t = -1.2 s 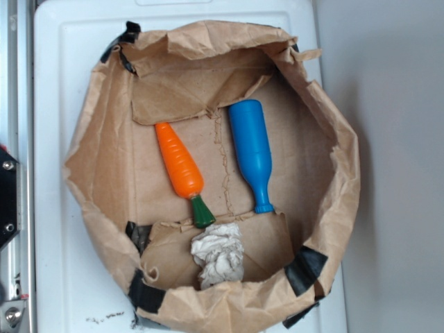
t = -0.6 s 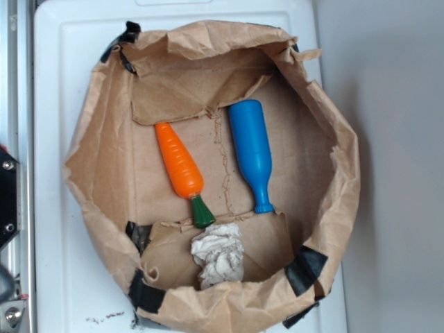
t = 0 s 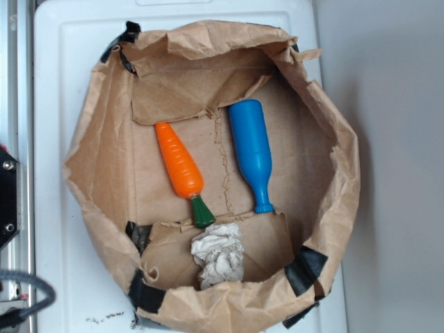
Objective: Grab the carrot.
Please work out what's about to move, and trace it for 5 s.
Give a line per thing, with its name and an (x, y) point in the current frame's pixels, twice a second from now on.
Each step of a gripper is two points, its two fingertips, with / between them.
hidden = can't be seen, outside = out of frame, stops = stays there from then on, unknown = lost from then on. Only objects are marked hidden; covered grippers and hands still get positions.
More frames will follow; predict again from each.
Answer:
orange toy carrot: (182, 171) (182, 171) (182, 171) (182, 171) (182, 171) (182, 171) (182, 171) (182, 171) (189, 171) (205, 171) (221, 170)
blue plastic bottle: (252, 149) (252, 149) (252, 149) (252, 149) (252, 149) (252, 149) (252, 149) (252, 149) (252, 152) (253, 158) (255, 164)
black robot gripper: outside outside (117, 161)/(123, 101) (175, 160)/(182, 98) (202, 157)/(210, 97) (222, 150)/(232, 96) (184, 165)/(200, 112) (156, 182)/(177, 133) (151, 189)/(172, 139) (149, 184)/(171, 128) (147, 179)/(170, 117)

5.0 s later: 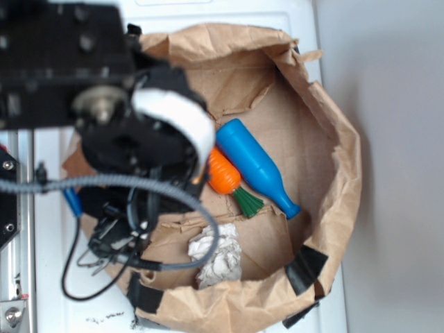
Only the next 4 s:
blue plastic bottle: (255, 164) (257, 162) (257, 162) (257, 162) (257, 162) (260, 161) (268, 157) (274, 156) (275, 159)
black robot gripper: (147, 179)/(170, 117) (198, 152)/(216, 95) (207, 155)/(224, 102) (170, 170)/(190, 118) (162, 180)/(182, 131) (179, 179)/(199, 131) (203, 172)/(223, 128) (214, 170)/(232, 135) (215, 172)/(232, 144)

